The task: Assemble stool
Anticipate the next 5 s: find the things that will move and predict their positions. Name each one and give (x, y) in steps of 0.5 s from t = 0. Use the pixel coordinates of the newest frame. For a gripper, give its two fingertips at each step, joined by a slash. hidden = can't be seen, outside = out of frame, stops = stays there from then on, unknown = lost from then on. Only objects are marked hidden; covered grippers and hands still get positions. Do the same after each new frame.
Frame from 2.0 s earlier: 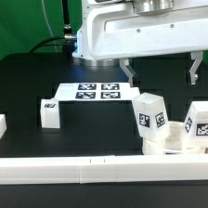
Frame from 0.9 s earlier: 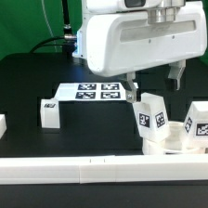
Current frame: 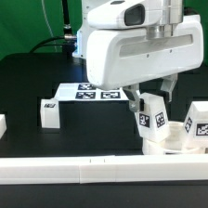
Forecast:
white tagged stool leg: (152, 118) (151, 119) (153, 119) (155, 119) (156, 120) (159, 120) (159, 120) stops
white tagged stool leg: (198, 126) (196, 126) (195, 127) (196, 126) (197, 125) (198, 125) (196, 126) (195, 127) stops
gripper: (137, 110)/(164, 102) (141, 108)/(158, 104) (140, 107)/(161, 105) (145, 107)/(167, 107) (147, 106)/(166, 108) (154, 105)/(167, 109) (159, 104)/(160, 109) (162, 104)/(156, 111) (167, 90)/(164, 99) (157, 92)/(178, 97) (152, 94)/(191, 95)

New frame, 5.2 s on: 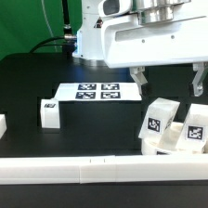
white tagged stool leg: (159, 122) (159, 122) (159, 122) (159, 122) (159, 122) (158, 123) (158, 123) (156, 123) (152, 123) (151, 122) (151, 121)
gripper: (149, 95)/(191, 95) (143, 99)/(188, 95) (137, 100)/(177, 93) (141, 107)/(168, 97) (143, 116)/(166, 105) (151, 113)/(165, 108) (149, 113)/(166, 108) (145, 111)/(168, 110) (143, 110)/(165, 111) (146, 108)/(162, 112) (151, 107)/(158, 112)

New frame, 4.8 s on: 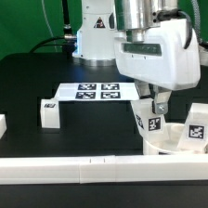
gripper: (148, 107)/(159, 112) (154, 106)/(155, 112) (157, 105)/(153, 112) (147, 81)/(144, 91) (135, 73)/(134, 82) (91, 80)/(99, 88) (83, 86)/(103, 93) (76, 93)/(114, 99) (52, 99)/(93, 101) (37, 102)/(77, 103) (26, 111)/(63, 113)

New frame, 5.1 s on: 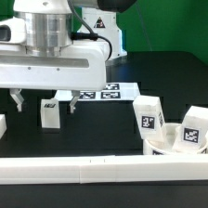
white tagged stool leg: (50, 113) (50, 113) (50, 113) (50, 113) (50, 113) (51, 114) (73, 85) (75, 81) (84, 74) (101, 72) (126, 73)
gripper: (26, 111)/(64, 113) (33, 111)/(69, 111) (35, 108)/(70, 108) (36, 112)/(70, 112) (34, 113)/(67, 114) (41, 114)/(58, 114) (61, 91)/(78, 93) (63, 80)/(81, 83) (74, 73)/(93, 75) (87, 71)/(106, 72) (122, 64)/(142, 65)

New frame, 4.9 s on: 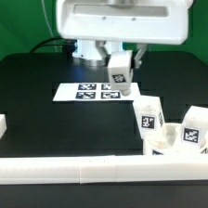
white tagged stool leg: (192, 131) (192, 131) (192, 131) (192, 131) (192, 131) (192, 131) (191, 130) (191, 130) (190, 129) (189, 128) (187, 129)
white tagged stool leg: (121, 72) (146, 74) (181, 75) (182, 77) (190, 85) (196, 93) (195, 96) (194, 99) (194, 102) (194, 106) (194, 107)
gripper: (111, 66)/(130, 67) (136, 66)/(156, 66) (172, 66)/(192, 67) (177, 69)/(197, 71) (190, 75)/outside (193, 83)/outside (196, 84)/outside (193, 91)/outside (191, 93)/(206, 94) (191, 98)/(206, 99) (191, 98)/(206, 99)

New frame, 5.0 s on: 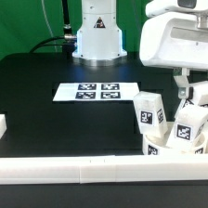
gripper: (191, 98)/(206, 99) (180, 91)/outside (183, 70)/outside (179, 71)/outside (178, 71)/outside (182, 71)/outside (188, 74)/(202, 72) (196, 77)/(195, 72) (202, 82)/(183, 75) (198, 91)/(178, 81) (197, 92)/(180, 83)

